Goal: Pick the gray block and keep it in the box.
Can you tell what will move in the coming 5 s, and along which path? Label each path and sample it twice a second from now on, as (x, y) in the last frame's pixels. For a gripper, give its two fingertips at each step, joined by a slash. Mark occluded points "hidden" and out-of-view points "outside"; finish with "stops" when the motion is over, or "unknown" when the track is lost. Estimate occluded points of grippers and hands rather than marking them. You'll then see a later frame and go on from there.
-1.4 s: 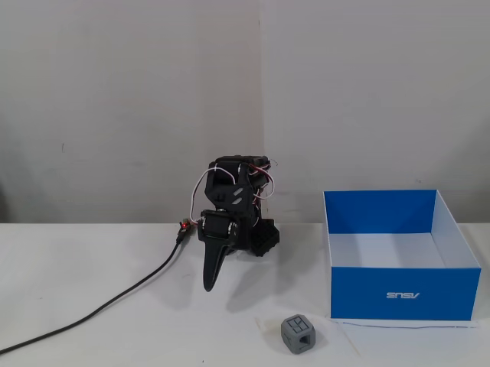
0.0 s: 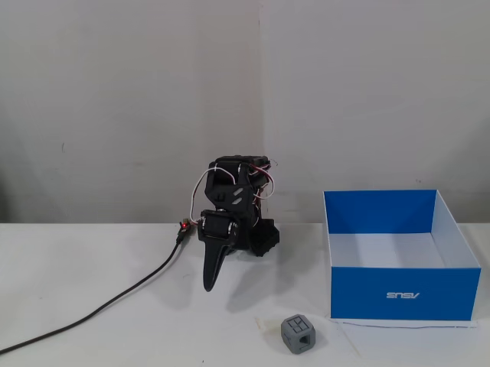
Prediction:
gray block: (298, 334) (298, 334) (298, 334) (298, 334) (298, 334) (298, 334) (298, 334) (298, 334) (298, 334) (309, 316) (338, 271)
gripper: (213, 294)/(213, 294) (216, 295)/(216, 295) (227, 296)/(227, 296) (242, 284)/(242, 284) (264, 282)/(264, 282) (281, 298)/(287, 305) (292, 308)/(307, 327) (294, 318)/(311, 340) (292, 329)/(304, 346) (288, 328)/(295, 340) (323, 272)/(334, 278)

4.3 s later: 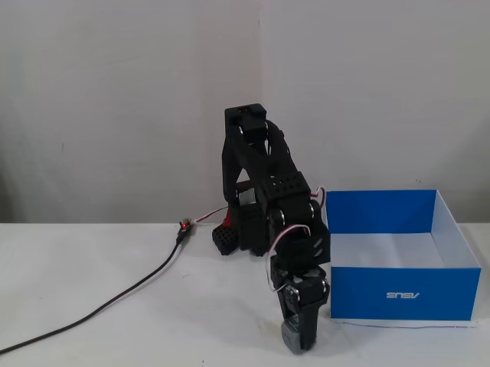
gray block: (298, 334) (327, 289) (356, 244) (384, 200) hidden hidden hidden hidden hidden hidden hidden
gripper: (294, 331)/(302, 343) (301, 302)/(310, 311) (358, 227)/(373, 227) (375, 208)/(392, 207) (378, 212)/(400, 210) (320, 242)/(320, 242) (242, 277)/(242, 277) (225, 293)/(225, 293) (226, 296)/(226, 296) (221, 296)/(221, 296) (221, 293)/(221, 293)

